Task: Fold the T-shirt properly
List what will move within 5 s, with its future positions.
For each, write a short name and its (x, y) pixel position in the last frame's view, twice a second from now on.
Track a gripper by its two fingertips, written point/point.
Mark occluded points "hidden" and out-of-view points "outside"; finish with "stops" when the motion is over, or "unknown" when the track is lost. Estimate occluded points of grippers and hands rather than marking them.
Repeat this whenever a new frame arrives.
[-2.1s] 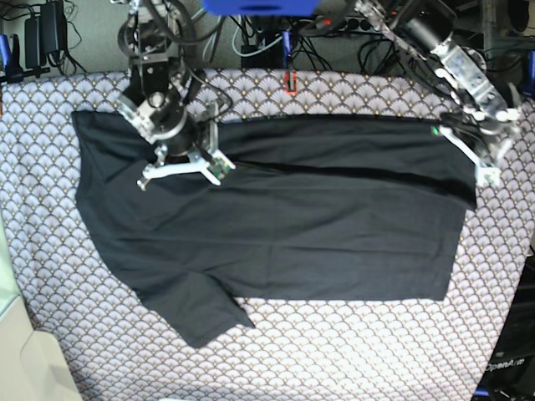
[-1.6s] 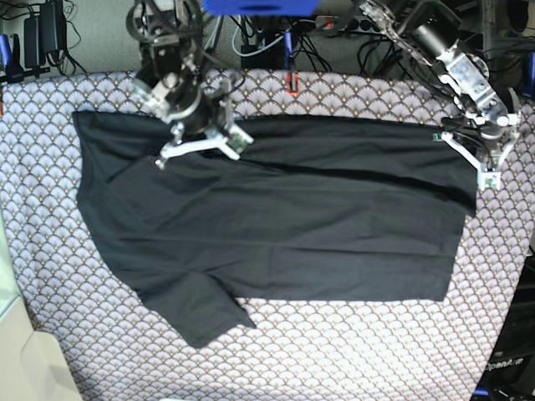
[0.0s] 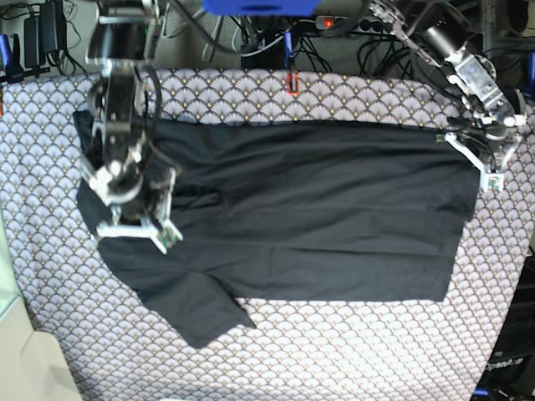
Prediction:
robot's left gripper: (468, 154)/(468, 154) (506, 171)/(506, 171) (507, 229)/(488, 230) (490, 250)/(471, 249) (509, 240)/(489, 238) (509, 244)/(489, 242) (472, 293)/(454, 296) (472, 282)/(447, 290) (461, 277)/(434, 285) (450, 260)/(428, 266) (441, 266)/(439, 266)
robot's right gripper: (161, 230)/(158, 232) (133, 256)/(124, 262) (134, 294)/(118, 304) (131, 295)/(115, 298) (123, 271)/(107, 272) (129, 264)/(127, 264) (123, 258)/(121, 259) (120, 255)/(118, 256) stops

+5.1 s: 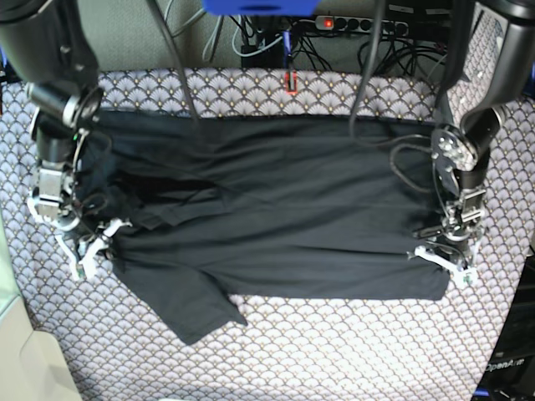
dark grey T-shirt: (267, 211) (267, 208) (267, 202) (267, 190) (267, 174) (265, 169) (265, 167) (264, 165) (264, 161) (264, 155) (264, 154)
robot's left gripper: (440, 267)/(438, 267) (437, 266)/(436, 266) (449, 279)/(448, 280) (461, 245)/(460, 246) (474, 222)/(473, 222) (478, 208)/(477, 208) (478, 211)/(477, 211) (477, 176)/(475, 176) (478, 182)/(476, 182) (477, 175)/(476, 175) (478, 170)/(476, 170)
robot's right gripper: (119, 253)/(116, 254) (109, 253)/(106, 254) (111, 244)/(108, 245) (102, 235)/(100, 237) (108, 204)/(105, 206) (120, 161)/(117, 162) (121, 156)/(118, 157) (122, 151)/(119, 153) (115, 136)/(112, 137) (115, 118)/(112, 120) (114, 126)/(110, 128)

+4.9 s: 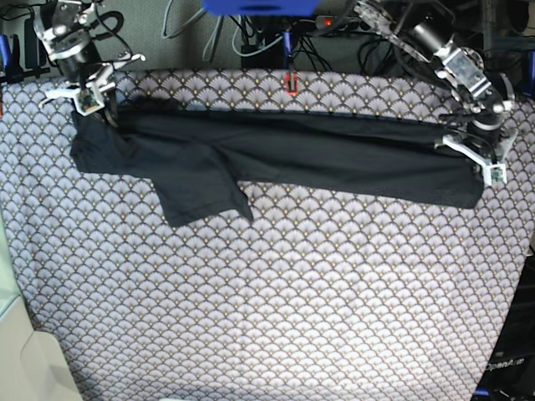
dark grey T-shirt: (264, 155) (265, 154) (266, 154) (267, 153) (267, 152) (267, 152) (267, 152) (267, 152) (267, 153) (271, 151) (275, 150)
robot's left gripper: (476, 169)/(474, 169) (478, 170)/(477, 170) (490, 159)/(469, 161) (505, 152)/(476, 156) (509, 148)/(480, 153) (507, 153)/(476, 158) (510, 143)/(481, 150) (522, 138)/(493, 146) (524, 134)/(495, 143) stops
robot's right gripper: (116, 124)/(113, 125) (110, 129)/(106, 131) (110, 122)/(99, 126) (74, 128)/(61, 131) (93, 197)/(61, 205) (162, 214)/(133, 229) (183, 210)/(157, 222) (191, 210)/(172, 218) (168, 218)/(167, 218) (145, 190)/(143, 191) (139, 147)/(137, 148)

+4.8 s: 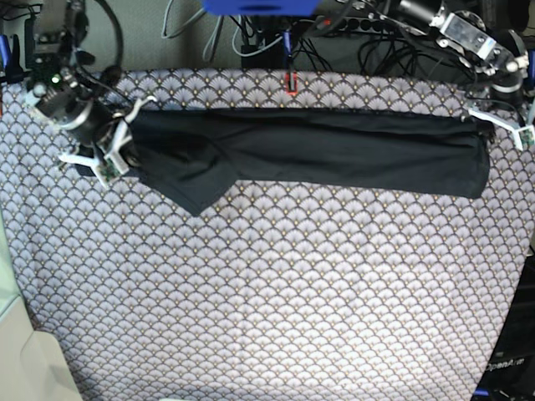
robot's left gripper: (523, 134)/(494, 143) (515, 128)/(487, 136) (519, 128)/(491, 136) (519, 128)/(491, 136) (525, 132)/(497, 140) outside/(512, 153) (522, 165)/(494, 175) (513, 166)/(485, 175) (493, 177)/(464, 185) (486, 162)/(458, 170) (482, 160)/(455, 168)
robot's right gripper: (141, 162)/(139, 164) (134, 136)/(132, 137) (127, 124)/(125, 126) (124, 128)/(122, 130) (126, 122)/(106, 133) (108, 124)/(88, 134) (110, 124)/(89, 134) (110, 124)/(89, 134) (110, 124)/(89, 134) (109, 129)/(88, 139) (109, 129)/(89, 139)

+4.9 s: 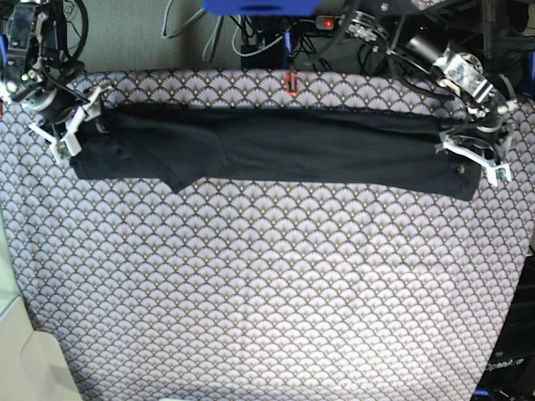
dark grey T-shirt: (276, 149) (276, 148) (275, 144) (265, 140) (244, 140) (229, 140) (225, 140) stops
robot's left gripper: (483, 159)/(456, 167) (470, 162)/(465, 164) (484, 155)/(480, 156) (437, 176)/(433, 174) (374, 177)/(370, 174) (258, 164)/(254, 160) (259, 166)/(253, 158) (236, 179)/(221, 161) (326, 144)/(326, 144) (322, 142)/(322, 142) (335, 146)/(335, 146)
robot's right gripper: (109, 129)/(89, 139) (109, 129)/(88, 139) (109, 129)/(89, 139) (109, 129)/(89, 139) (109, 129)/(88, 139) (109, 129)/(89, 139) (109, 128)/(89, 138) (109, 128)/(89, 138) (105, 136)/(84, 147) (88, 145)/(61, 157) (91, 145)/(66, 154)

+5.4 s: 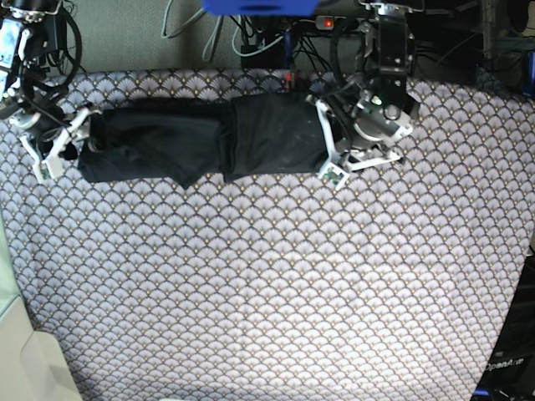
dark grey T-shirt: (224, 138) (224, 138) (224, 138) (224, 138) (224, 138) (224, 138) (224, 138) (225, 137) (227, 138) (234, 140) (249, 140)
robot's left gripper: (335, 146)/(335, 146) (336, 146)/(335, 146) (336, 146)/(335, 146) (338, 149)/(338, 149) (339, 149)/(339, 149) (338, 144)/(338, 144) (353, 145)/(353, 145) (354, 145)/(354, 145) (356, 153)/(356, 153) (379, 151)/(379, 151) (435, 142)/(434, 142)
robot's right gripper: (103, 148)/(79, 156) (101, 142)/(78, 148) (104, 144)/(81, 150) (106, 146)/(84, 150) (104, 140)/(84, 143) (110, 142)/(90, 145) (121, 148)/(101, 151) (128, 140)/(113, 143) (122, 141)/(119, 142) (138, 148)/(136, 150) (180, 150)/(177, 152)

